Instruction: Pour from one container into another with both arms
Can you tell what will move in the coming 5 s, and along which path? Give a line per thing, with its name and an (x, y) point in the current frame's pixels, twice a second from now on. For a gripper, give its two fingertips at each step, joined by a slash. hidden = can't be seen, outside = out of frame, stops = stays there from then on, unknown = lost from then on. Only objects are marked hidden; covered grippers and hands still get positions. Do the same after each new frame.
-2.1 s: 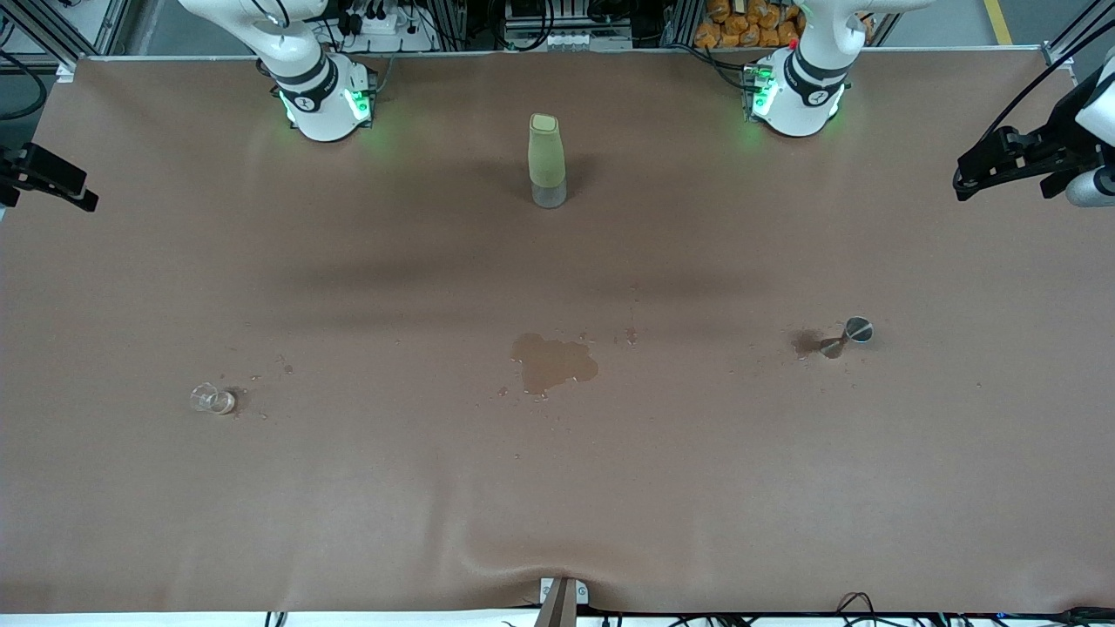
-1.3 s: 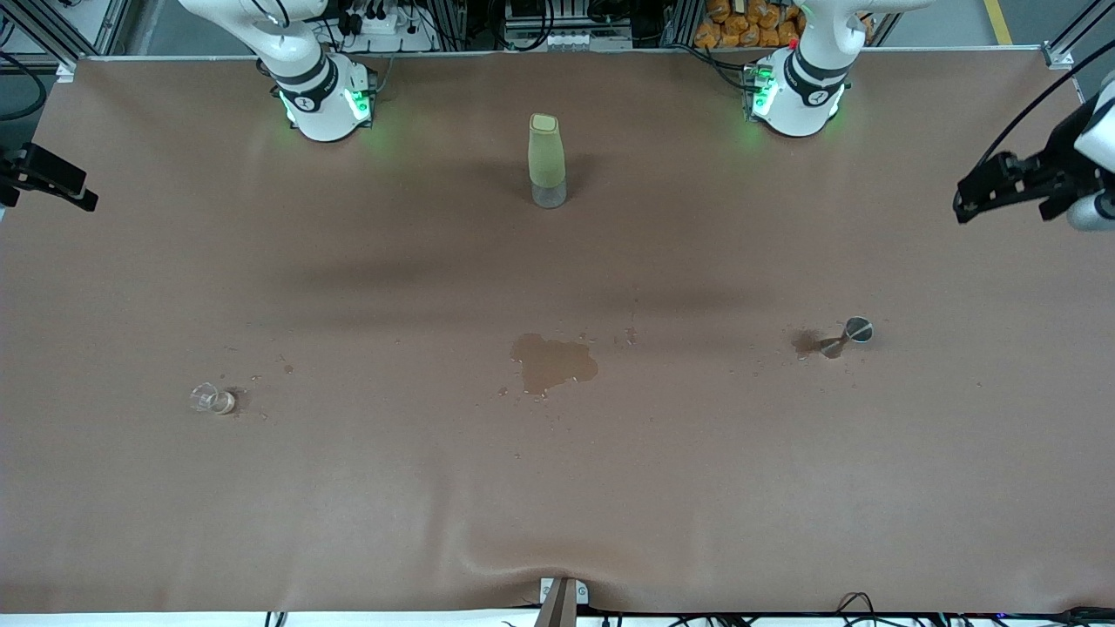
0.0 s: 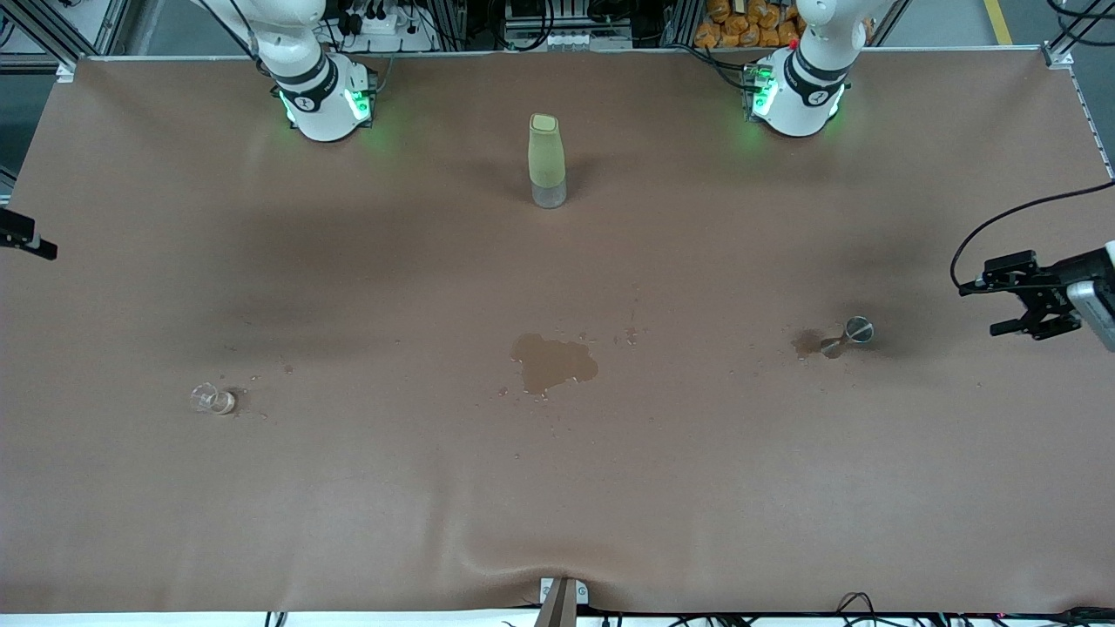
steel jigger: (847, 338) (847, 338) (847, 338) (847, 338) (847, 338) (847, 338) (847, 338) (847, 338) (846, 338) (837, 341) (778, 350)
robot's left gripper: (963, 293)/(992, 329) (933, 302)/(948, 343) (893, 298)/(899, 343) (880, 307)/(885, 345) (853, 317)/(858, 350) (845, 323)/(849, 351) (841, 326)/(845, 352) (839, 330)/(842, 350) (837, 334)/(839, 344) (831, 339)/(832, 349) (768, 349)/(767, 360)
robot's right gripper: outside/(55, 254) (29, 323)/(70, 287) (90, 355)/(114, 311) (107, 375)/(129, 327) (128, 392)/(152, 345) (151, 407)/(179, 364) (167, 414)/(195, 372) (182, 418)/(210, 376) (192, 422)/(220, 381) (200, 429)/(229, 389) (211, 432)/(239, 392)

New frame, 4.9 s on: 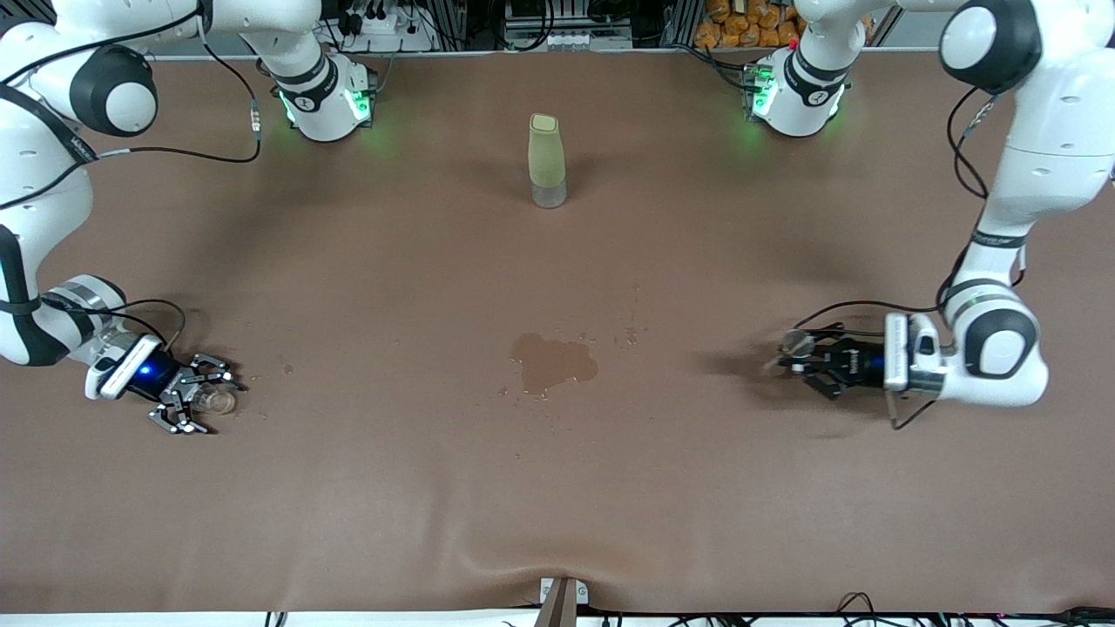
small clear glass: (213, 399) (211, 399) (210, 399) (213, 405) (219, 416) (225, 427) (307, 433) (370, 427) (427, 416) (465, 366) (506, 338)
steel jigger: (789, 350) (713, 353) (637, 356) (588, 359) (561, 362) (533, 365) (522, 367) (521, 370) (521, 373) (524, 379) (521, 385)
robot's left gripper: (779, 349)/(779, 360) (711, 348)/(709, 358) (617, 353)/(615, 365) (576, 366)/(575, 378) (546, 368)/(546, 380) (531, 369)/(531, 381) (517, 368)/(518, 380) (515, 370)/(517, 382) (516, 375)/(517, 387) (520, 380)/(521, 393) (522, 389)/(524, 401)
robot's right gripper: (209, 432)/(238, 391) (219, 431)/(243, 398) (226, 427)/(242, 406) (232, 420)/(237, 414) (228, 425)/(233, 418) (248, 446)/(252, 438) (348, 443)/(350, 434) (445, 444)/(447, 434) (472, 427)/(473, 417) (512, 375)/(512, 364) (553, 344)/(554, 333)

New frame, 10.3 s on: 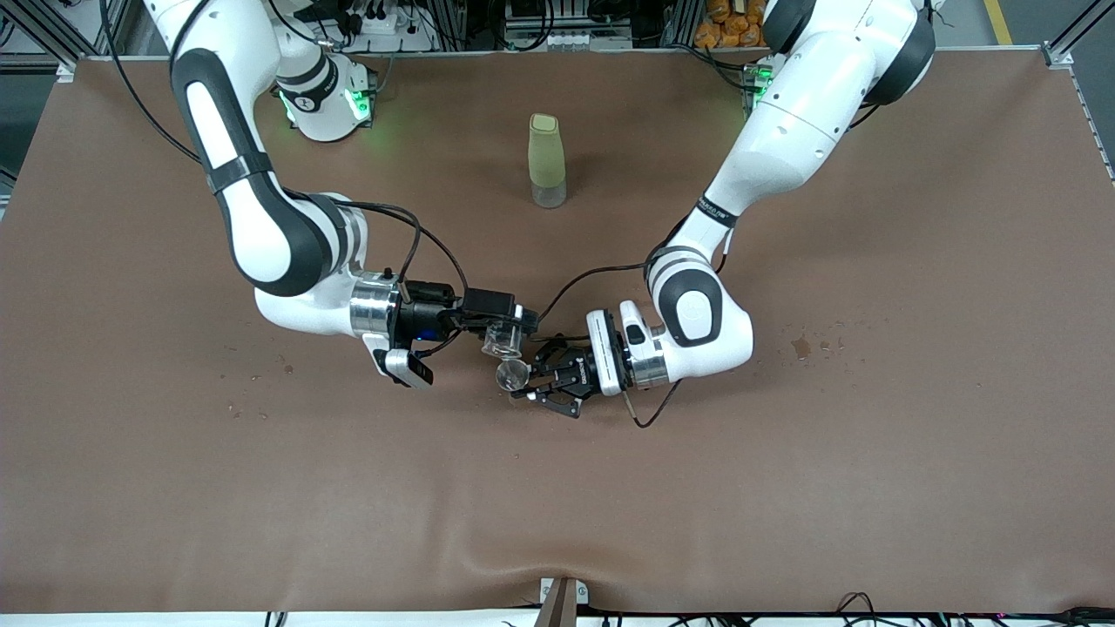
small clear glass: (502, 340) (496, 341) (496, 341) (496, 342) (495, 344) (495, 345) (494, 342) (455, 358) (401, 382) (351, 397) (320, 399)
steel jigger: (514, 378) (514, 377) (514, 378) (514, 378) (514, 378) (515, 379) (516, 381) (584, 379) (682, 375) (769, 365) (822, 351)
robot's left gripper: (511, 382)/(513, 395) (510, 382)/(512, 394) (510, 382)/(512, 395) (510, 382)/(512, 394) (510, 383)/(512, 395) (511, 383)/(513, 396) (513, 385)/(515, 397) (535, 394)/(537, 407) (652, 388)/(652, 400) (764, 361)/(763, 372) (815, 346)/(814, 356)
robot's right gripper: (553, 325)/(553, 322) (547, 324)/(546, 322) (548, 324)/(547, 322) (547, 327)/(545, 325) (548, 327)/(546, 326) (548, 327)/(545, 327) (548, 327)/(546, 324) (519, 340)/(518, 335) (450, 379)/(452, 371) (390, 398)/(392, 389) (353, 403)/(355, 394)

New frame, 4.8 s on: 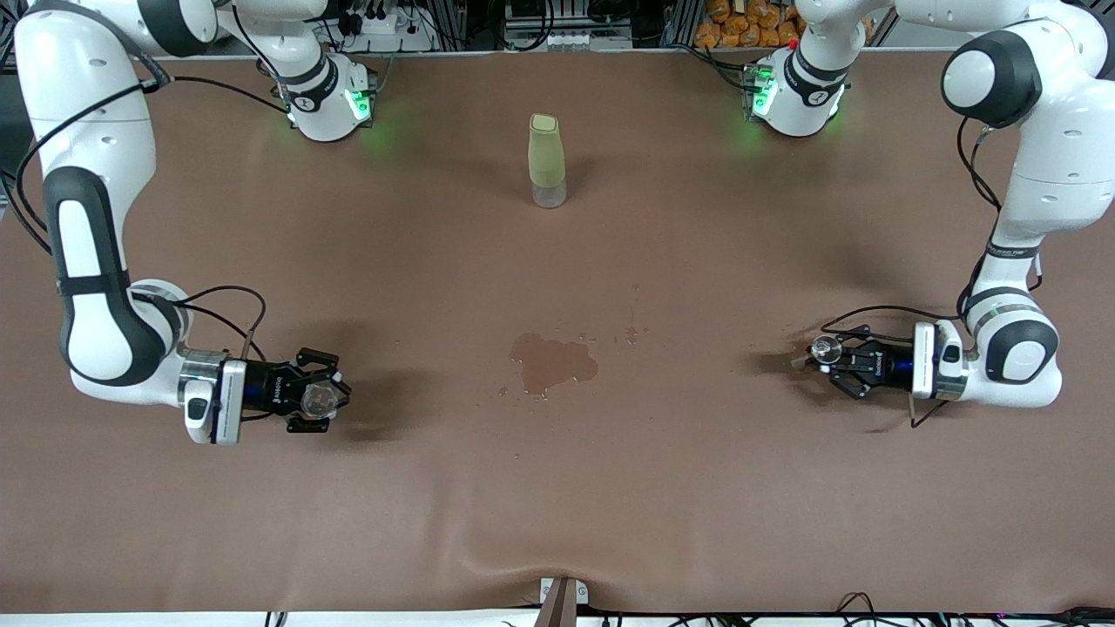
small clear glass: (319, 401) (324, 397) (303, 407) (275, 410) (266, 408) stops
robot's left gripper: (807, 350)/(806, 361) (815, 338)/(813, 349) (822, 331)/(820, 355) (856, 316)/(850, 362) (920, 320)/(917, 366) (941, 322)/(948, 364) (935, 293)/(973, 330) (864, 261)/(932, 282) (951, 218)/(1029, 229) (968, 207)/(1045, 207) (960, 221)/(1034, 214)
robot's right gripper: (361, 401)/(362, 393) (358, 401)/(360, 393) (333, 421)/(335, 413) (297, 423)/(300, 416) (286, 425)/(293, 408) (255, 439)/(275, 395) (229, 434)/(247, 384) (201, 406)/(223, 353) (201, 352)/(234, 304) (160, 316)/(205, 277) (141, 289)/(192, 262)

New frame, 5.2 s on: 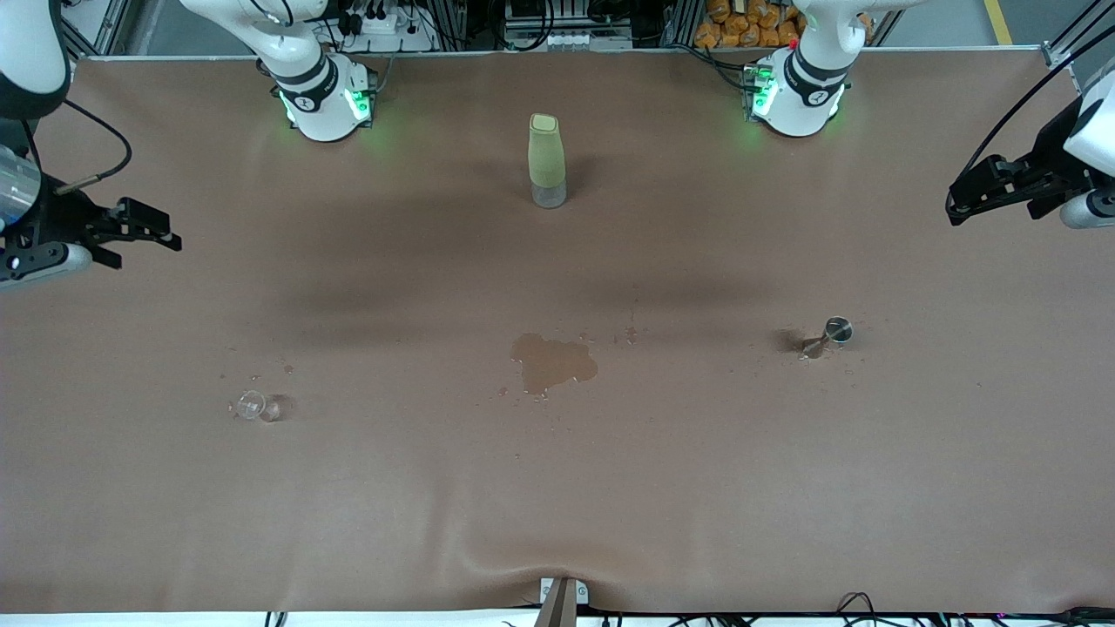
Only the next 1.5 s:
robot's left gripper: (957, 220)/(1029, 214) (953, 218)/(1026, 212) (953, 205)/(1026, 200) (950, 197)/(1023, 191)
robot's right gripper: (123, 262)/(179, 246) (76, 222)/(140, 216) (49, 203)/(118, 206) (36, 219)/(109, 218)

